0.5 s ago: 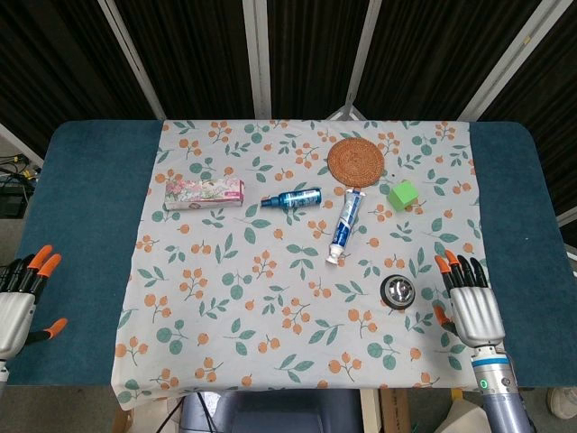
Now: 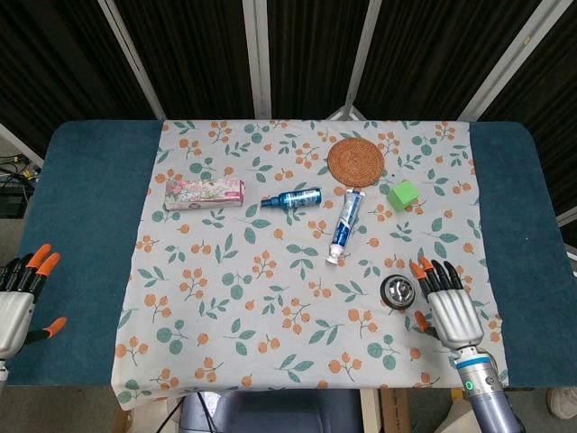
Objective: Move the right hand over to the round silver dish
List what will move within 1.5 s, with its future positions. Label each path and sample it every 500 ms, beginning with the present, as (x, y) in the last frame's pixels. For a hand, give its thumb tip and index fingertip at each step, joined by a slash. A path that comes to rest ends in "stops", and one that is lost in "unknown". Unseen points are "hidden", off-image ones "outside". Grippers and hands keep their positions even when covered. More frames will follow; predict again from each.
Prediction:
right robot hand: (417, 312)/(411, 262) (400, 312)/(388, 275) (407, 313)/(395, 277) (412, 317)/(398, 281)

